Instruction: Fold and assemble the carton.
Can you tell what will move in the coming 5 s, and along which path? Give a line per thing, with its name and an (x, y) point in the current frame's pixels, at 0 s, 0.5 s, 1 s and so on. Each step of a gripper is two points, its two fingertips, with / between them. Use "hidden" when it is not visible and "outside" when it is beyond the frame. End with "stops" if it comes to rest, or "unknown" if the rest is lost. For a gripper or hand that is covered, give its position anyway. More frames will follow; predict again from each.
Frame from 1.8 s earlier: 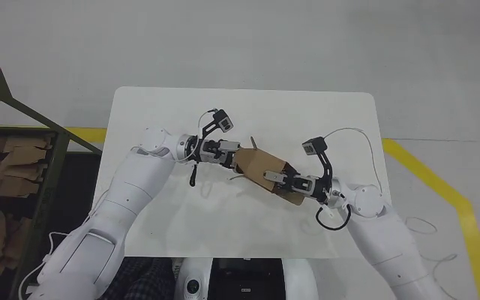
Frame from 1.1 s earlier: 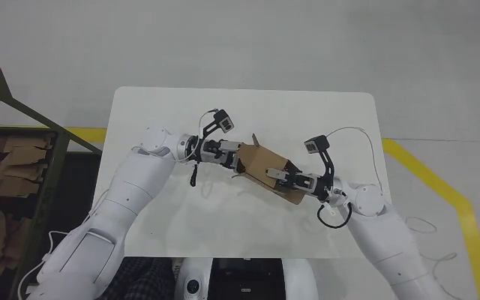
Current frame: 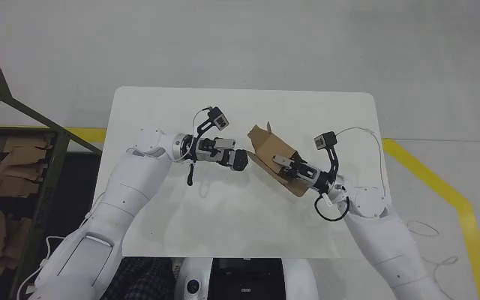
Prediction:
brown cardboard carton: (277, 160) (269, 170) (266, 173) (261, 183) (254, 194) (260, 180) (261, 178) (263, 177) (265, 177) (266, 179) (267, 182)
robot's left gripper: (247, 162)/(233, 143) (246, 162)/(233, 143) (246, 162)/(233, 142) (237, 150)/(221, 130) (239, 149)/(224, 130) (240, 155)/(226, 135) (243, 159)/(230, 138) (241, 156)/(228, 136) (246, 160)/(234, 140) (232, 149)/(226, 135) (233, 159)/(243, 157)
robot's right gripper: (273, 157)/(273, 157) (263, 170)/(262, 170) (260, 171)/(260, 171) (258, 181)/(258, 181) (245, 202)/(245, 202) (256, 180)/(256, 180) (257, 176)/(257, 176) (259, 177)/(259, 177) (256, 178)/(256, 178) (263, 177)/(263, 177) (261, 180)/(261, 180)

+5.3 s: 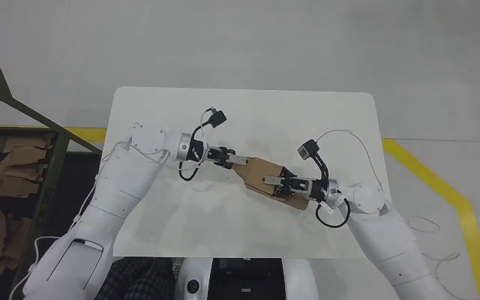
brown cardboard carton: (269, 181) (273, 172) stops
robot's left gripper: (234, 160)/(247, 162) (235, 158)/(246, 159) (235, 157)/(246, 157) (237, 158)/(247, 157) (240, 160)/(249, 158) (244, 163)/(254, 163) (247, 164)/(258, 165) (248, 164)/(258, 165) (247, 161)/(257, 162) (239, 158)/(248, 159) (245, 163)/(257, 166)
robot's right gripper: (263, 179)/(263, 179) (270, 171)/(270, 171) (273, 168)/(273, 168) (273, 169)/(273, 169) (274, 168)/(273, 168) (274, 168)/(274, 168) (272, 169)/(271, 169) (271, 169)/(271, 170) (274, 169)/(274, 169) (276, 171)/(276, 171) (272, 171)/(272, 171)

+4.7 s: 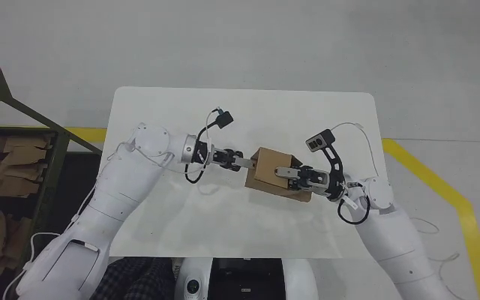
brown cardboard carton: (277, 173) (274, 173) (276, 172) (281, 170) (284, 160) (284, 157) (283, 157) (282, 158) (280, 163) (274, 169) (271, 171)
robot's left gripper: (242, 162)/(253, 165) (246, 163)/(259, 167) (238, 156)/(249, 156) (232, 137)/(239, 152) (234, 126)/(239, 166) (236, 131)/(240, 174) (235, 130)/(242, 172) (248, 134)/(250, 180) (255, 143)/(254, 191) (253, 146)/(250, 195) (254, 146)/(250, 195)
robot's right gripper: (275, 171)/(275, 171) (271, 171)/(271, 171) (274, 169)/(274, 169) (278, 166)/(278, 166) (280, 152)/(280, 152) (281, 147)/(281, 148) (276, 150)/(276, 151) (276, 151)/(276, 151) (274, 158)/(274, 158) (266, 167)/(266, 167) (262, 169)/(262, 169)

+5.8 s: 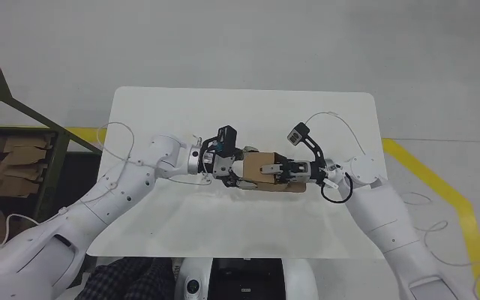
brown cardboard carton: (269, 172) (269, 175) (269, 175) (264, 171) (261, 168) (259, 166) stops
robot's left gripper: (258, 152)/(255, 191) (259, 155)/(257, 187) (260, 159)/(258, 183) (254, 156)/(253, 180) (245, 149)/(245, 174) (242, 144)/(243, 168) (247, 149)/(248, 175) stops
robot's right gripper: (260, 169)/(260, 170) (260, 168)/(259, 169) (261, 166)/(259, 169) (271, 159)/(267, 163) (286, 157)/(283, 161) (272, 180)/(272, 180) (264, 171)/(264, 171) (283, 150)/(283, 150) (263, 154)/(263, 155) (295, 142)/(295, 142) (279, 167)/(279, 167)

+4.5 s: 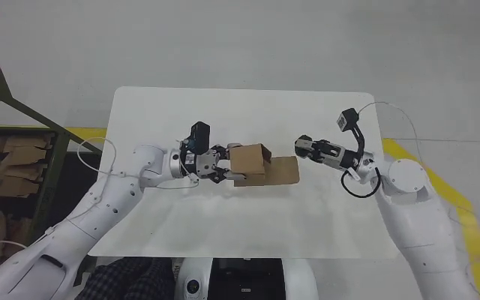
robot's left gripper: (245, 151)/(246, 176) (245, 148)/(246, 174) (248, 152)/(249, 176) (248, 152)/(249, 176) (247, 151)/(249, 175) (248, 153)/(249, 177) (249, 153)/(250, 178) (248, 153)/(250, 177) (250, 157)/(251, 181) (252, 158)/(252, 183) (249, 155)/(250, 179)
robot's right gripper: (295, 142)/(295, 142) (279, 167)/(279, 167) (270, 167)/(270, 168) (276, 162)/(276, 163) (274, 166)/(274, 168) (272, 165)/(273, 169) stops

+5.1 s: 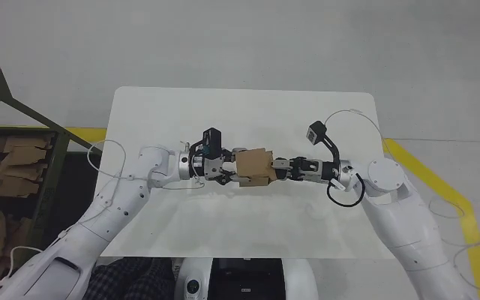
robot's left gripper: (249, 154)/(250, 179) (247, 149)/(249, 174) (249, 151)/(251, 176) (249, 150)/(251, 175) (248, 149)/(251, 174) (247, 150)/(250, 174) (248, 151)/(250, 176) (248, 150)/(250, 175) (246, 148)/(249, 173) (247, 149)/(250, 173) (240, 150)/(244, 172)

